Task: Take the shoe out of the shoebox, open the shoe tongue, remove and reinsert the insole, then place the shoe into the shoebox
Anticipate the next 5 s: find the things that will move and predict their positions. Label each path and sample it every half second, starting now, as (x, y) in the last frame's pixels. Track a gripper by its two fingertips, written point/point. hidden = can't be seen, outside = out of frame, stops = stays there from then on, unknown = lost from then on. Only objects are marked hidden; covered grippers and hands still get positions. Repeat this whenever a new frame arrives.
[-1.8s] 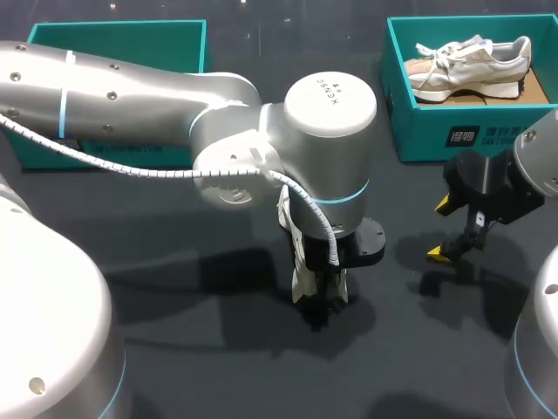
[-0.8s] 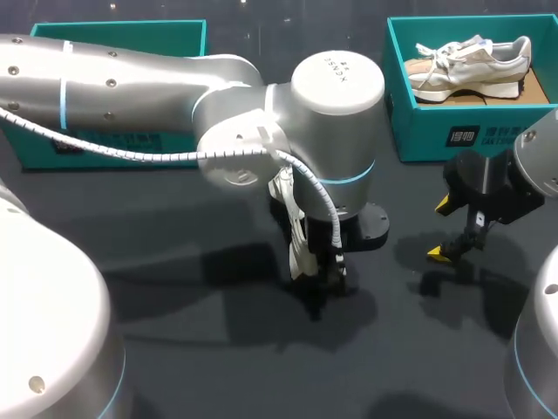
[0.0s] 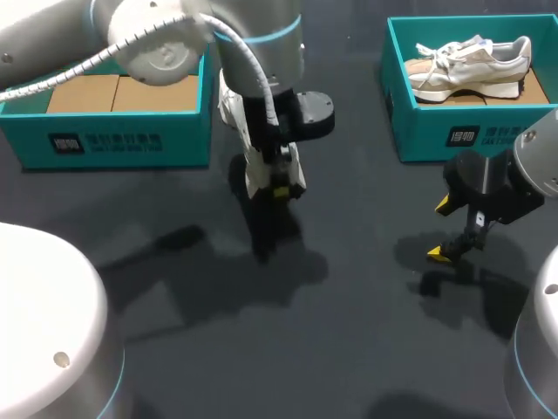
white sneaker with black logo: (262, 132) (233, 99) (204, 67) (180, 43) (159, 23) (116, 7) (93, 0) (77, 6) (76, 13) (79, 19) (79, 28)
robot's left gripper: (281, 189)/(282, 195) (222, 122)/(222, 128) (196, 93)/(196, 98) (168, 74)/(168, 79) (142, 51)/(141, 56) (102, 39)/(100, 43) (81, 28)/(79, 32) (44, 35)/(41, 39) (34, 45)/(28, 48) (11, 40)/(3, 42) (8, 40)/outside

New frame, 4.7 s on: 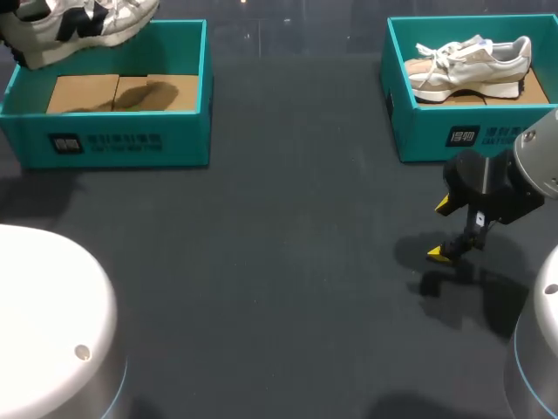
white sneaker with black logo: (77, 22) (81, 31) (84, 42) (88, 56) (95, 69) (102, 82) (109, 94) (116, 102) stops
robot's left gripper: (5, 39)/outside (0, 37)/outside (5, 45)/outside (12, 53)/(4, 51) (19, 69)/(12, 67) (30, 84)/(22, 82) (38, 100)/(31, 98) (48, 109)/(41, 107) (49, 115)/(42, 114) (58, 117)/(39, 113) (65, 107)/(26, 100)

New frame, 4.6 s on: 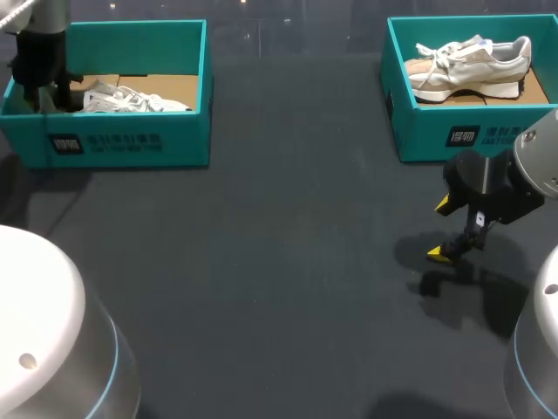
robot's left gripper: (59, 116)/(38, 111) (65, 102)/(23, 95) (58, 83)/(13, 78) (41, 63)/outside (38, 56)/outside stops
robot's right gripper: (432, 258)/(439, 218) (432, 258)/(439, 218) (432, 258)/(439, 218) (432, 258)/(439, 218) (432, 256)/(439, 217) (447, 178)/(468, 150) (443, 152)/(471, 129) (471, 64)/(512, 55) (481, 44)/(527, 36) (496, 28)/(541, 20) (517, 20)/outside

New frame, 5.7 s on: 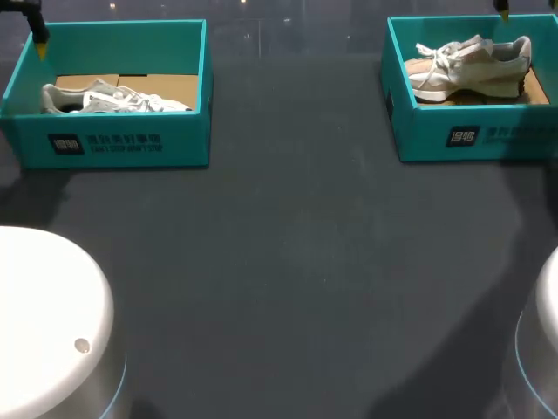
white and beige sneaker: (469, 71) (469, 71) (469, 71) (469, 71) (469, 71) (469, 71) (469, 70) (469, 66) (477, 54) (484, 42) (490, 28)
robot's right gripper: (507, 21)/(550, 8) (500, 27)/(542, 14) (500, 43)/(541, 30) (505, 52)/(546, 42) (506, 59)/(543, 53) (511, 68)/(538, 65) (515, 74)/(530, 72) (522, 69)/(530, 68) (543, 49)/(551, 48) (550, 35)/outside outside

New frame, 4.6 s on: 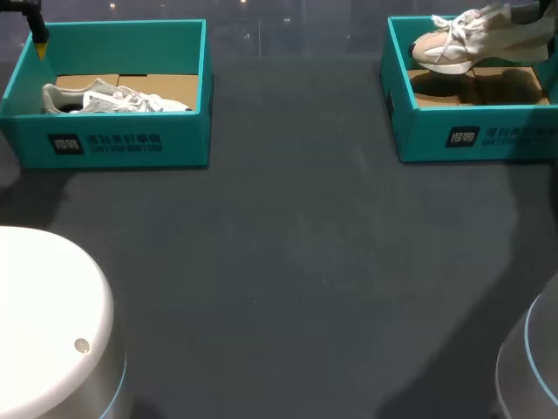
white and beige sneaker: (485, 39) (492, 25) (491, 9) (482, 0) (464, 16) (444, 50) (414, 93) (379, 134) (349, 173) (334, 201) (320, 230)
robot's right gripper: (553, 32)/outside outside outside outside outside (530, 41)/(541, 39) (501, 87)/(511, 85) (464, 132)/(474, 131) (431, 166)/(441, 165) (420, 193)/(430, 193) (401, 232)/(410, 231)

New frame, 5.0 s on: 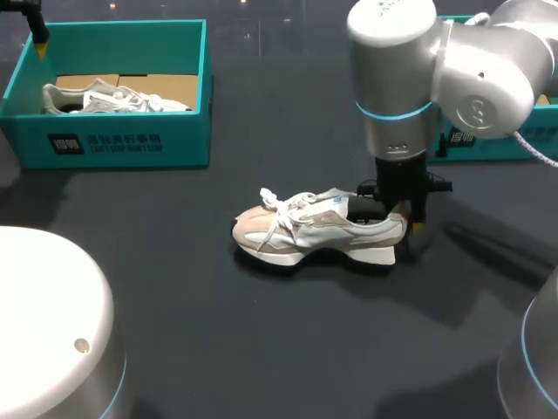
white and beige sneaker: (320, 230) (310, 253) (305, 260) stops
robot's right gripper: (401, 232)/(410, 231) (389, 254)/(398, 253) (383, 262)/(392, 262) (363, 253)/(399, 250) (382, 225)/(430, 215) (433, 239)/(470, 217) (455, 253)/(469, 220) (453, 254)/(461, 217) (460, 269)/(460, 230) (454, 273)/(452, 235) (436, 276)/(433, 237)

